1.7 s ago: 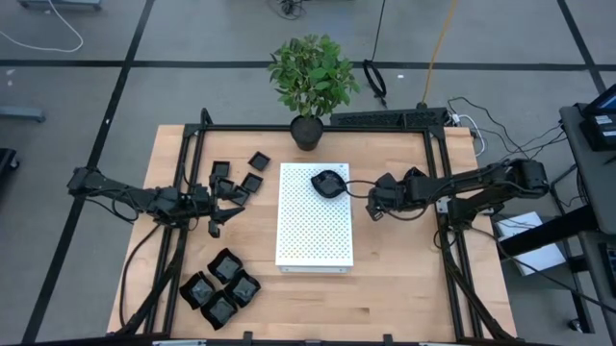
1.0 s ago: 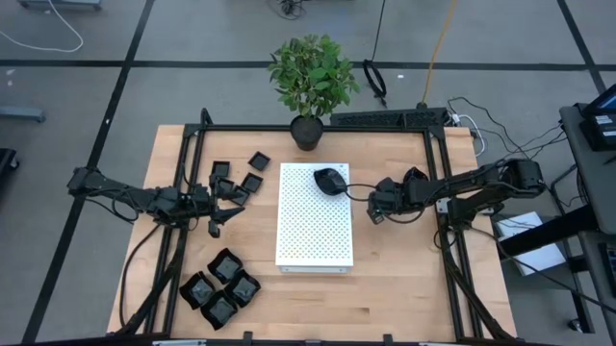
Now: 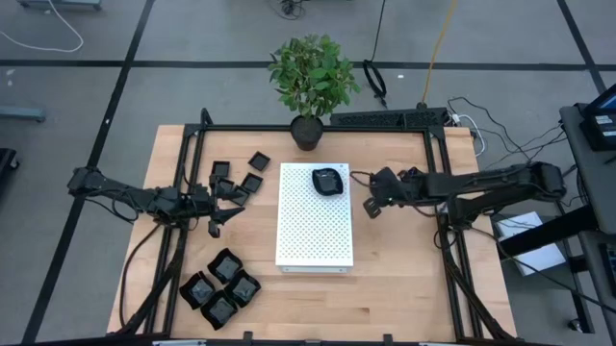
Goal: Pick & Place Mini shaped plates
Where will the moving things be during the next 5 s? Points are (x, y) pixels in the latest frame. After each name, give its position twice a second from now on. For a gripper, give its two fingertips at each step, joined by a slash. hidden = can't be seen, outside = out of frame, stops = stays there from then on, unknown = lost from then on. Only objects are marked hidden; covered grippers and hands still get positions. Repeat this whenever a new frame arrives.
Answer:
black curved square plate: (384, 182) (351, 161) (326, 170) (326, 177) stops
robot's right gripper: (371, 192)/(371, 192) (349, 170)/(349, 170) (325, 179)/(325, 179) (326, 187)/(326, 187) (324, 191)/(327, 187) (357, 178)/(362, 172) (397, 182)/(404, 179) (399, 188)/(405, 186) (403, 185)/(409, 183) stops

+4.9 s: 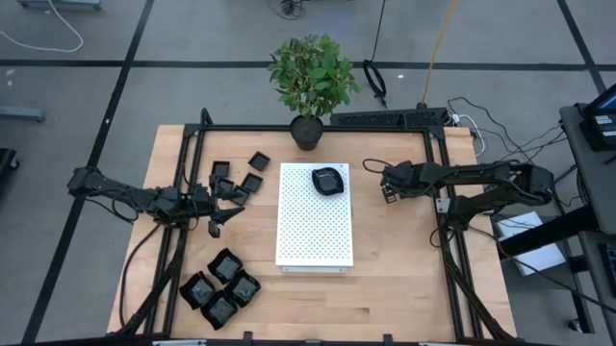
black curved square plate: (415, 182) (403, 171) (389, 164) (367, 169) (345, 175) (328, 180) stops
robot's right gripper: (406, 187)/(409, 187) (397, 181)/(397, 181) (370, 163)/(370, 163) (334, 172)/(334, 172) (325, 187)/(325, 187) (326, 193)/(326, 193) (325, 195)/(326, 191) (336, 196)/(339, 187) (367, 203)/(369, 196) (386, 201)/(387, 194) (387, 206)/(388, 199)

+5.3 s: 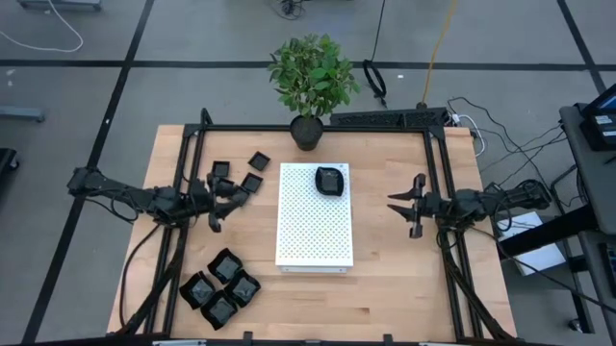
small black square dish: (220, 169) (221, 169) (222, 168) (222, 167) (226, 166) (228, 167) (229, 163) (252, 145) (279, 170) (296, 187) (297, 190)
robot's left gripper: (242, 188)/(244, 199) (219, 167)/(229, 170) (214, 170)/(225, 170) (204, 168)/(216, 167) (208, 169)/(219, 169) (217, 170)/(217, 170) (220, 162)/(221, 163) (248, 146)/(248, 146) (283, 176)/(283, 176) (288, 182)/(289, 183) (291, 179)/(292, 180)

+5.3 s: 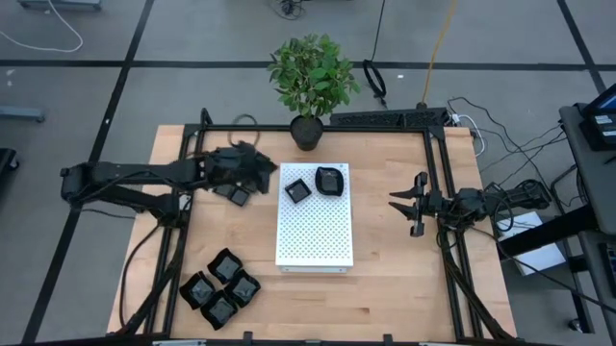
small black square dish: (259, 161) (259, 161) (260, 161) (262, 160) (261, 159) (250, 151) (262, 149) (284, 169) (295, 185) (297, 188) (299, 190)
robot's left gripper: (273, 161)/(277, 164) (239, 153)/(251, 157) (245, 159)/(254, 162) (249, 160)/(258, 163) (254, 161)/(255, 161) (243, 149)/(243, 149) (252, 146)/(252, 146) (278, 171)/(278, 171) (286, 182)/(286, 182) (287, 185)/(288, 185) (282, 181)/(286, 186)

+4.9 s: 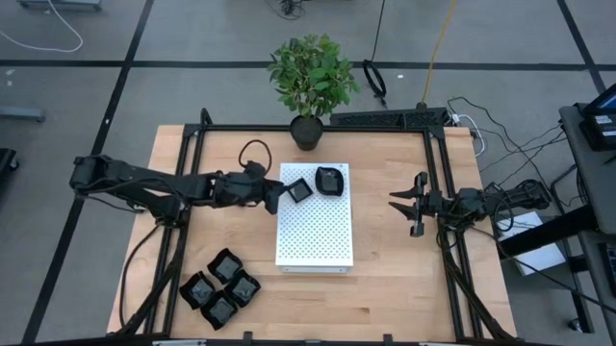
small black square dish: hidden (223, 187) (223, 187) (224, 187) (225, 187) (229, 187) (240, 185) (240, 185) (241, 185) stops
small black square dish: hidden (251, 183) (251, 183) (251, 182) (252, 182) (253, 181) (263, 185) stops
small black square dish: (239, 196) (239, 196) (239, 196) (239, 196) (239, 196) (243, 198) (252, 202) stops
robot's left gripper: (285, 182)/(289, 186) (243, 173)/(249, 176) (218, 182)/(226, 182) (217, 189)/(224, 190) (211, 186)/(219, 187) (228, 186)/(235, 187) (238, 185)/(245, 187) (233, 176)/(240, 178) (229, 182)/(236, 184) (229, 184)/(236, 186) (233, 186)/(234, 186)

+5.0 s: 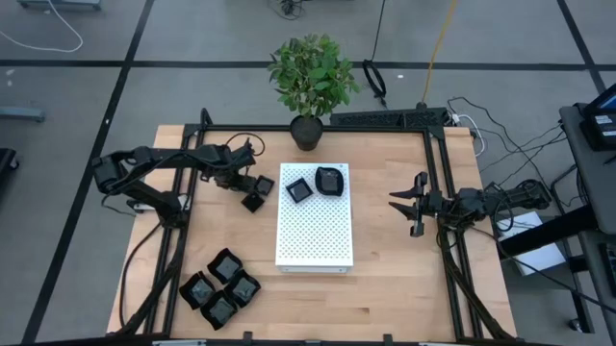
small black square dish: (245, 184) (244, 174) (255, 159) (288, 168) (297, 182) (297, 186) (297, 187) stops
robot's left gripper: (233, 186)/(234, 186) (232, 174)/(232, 174) (252, 154)/(252, 154) (280, 164)/(280, 164) (288, 181)/(288, 181) (289, 183)/(289, 183) (289, 183)/(289, 183) (288, 183)/(289, 185) (288, 171)/(291, 177) (293, 170)/(296, 175) (295, 170)/(297, 175)

